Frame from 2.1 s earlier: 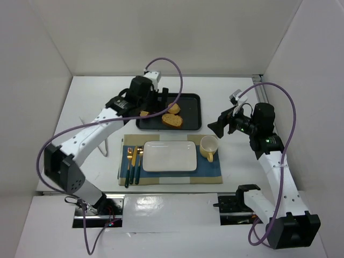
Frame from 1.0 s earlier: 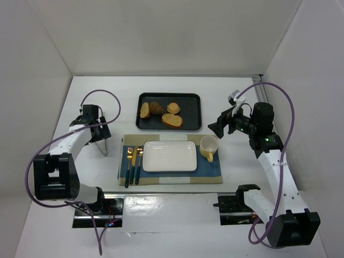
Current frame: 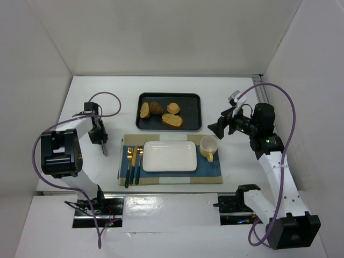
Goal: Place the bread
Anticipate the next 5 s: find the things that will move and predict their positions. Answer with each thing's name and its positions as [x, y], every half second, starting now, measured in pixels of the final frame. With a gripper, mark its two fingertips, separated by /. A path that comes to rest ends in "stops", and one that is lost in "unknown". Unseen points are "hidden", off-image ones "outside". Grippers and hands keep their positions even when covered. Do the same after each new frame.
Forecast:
metal tongs: [100, 133] [121, 114] [142, 107] [152, 113] [151, 111] [148, 109] [147, 112] [149, 114] stops
left gripper: [106, 141]/[98, 143] [125, 125]/[118, 127] [142, 117]/[136, 117] [149, 118]/[144, 116] [148, 117]/[143, 115] [146, 116]/[141, 114] [145, 117]/[140, 115] [145, 119]/[140, 117] stops

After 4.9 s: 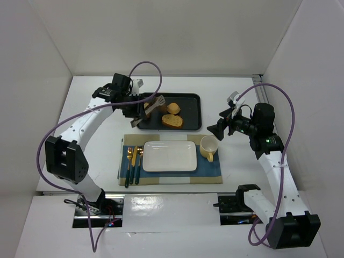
metal tongs: [149, 110] [153, 134] [158, 157] [156, 157] [154, 145] [145, 124] [145, 116] [144, 115] [142, 115] [145, 148] [139, 155]
dark brown croissant: [159, 105] [167, 126] [175, 152] [169, 155] [165, 154] stops
small oval bread slice: [145, 110] [145, 110] [145, 110] [145, 110] [145, 110] [146, 110] hidden hidden [151, 108] [156, 143] [151, 150]
left gripper: [144, 117]/[138, 115] [145, 144]/[140, 139] [150, 167]/[147, 159] [149, 165]/[147, 154] [146, 155]/[144, 147] [145, 134]/[138, 130] [145, 124]/[138, 122] [142, 124]/[135, 121] [138, 127]/[132, 124] [139, 158]/[134, 152] [135, 163]/[130, 157]

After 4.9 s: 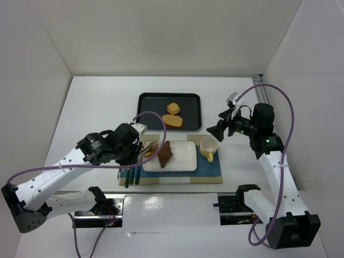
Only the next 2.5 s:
metal tongs: [139, 155] [138, 154] [121, 131] [103, 116] [104, 128] [102, 129]
left gripper: [134, 163]/[130, 157] [135, 163]/[131, 154] [120, 148]/[111, 146] [108, 130]/[98, 132] [111, 136]/[95, 140] [112, 131]/[90, 139]

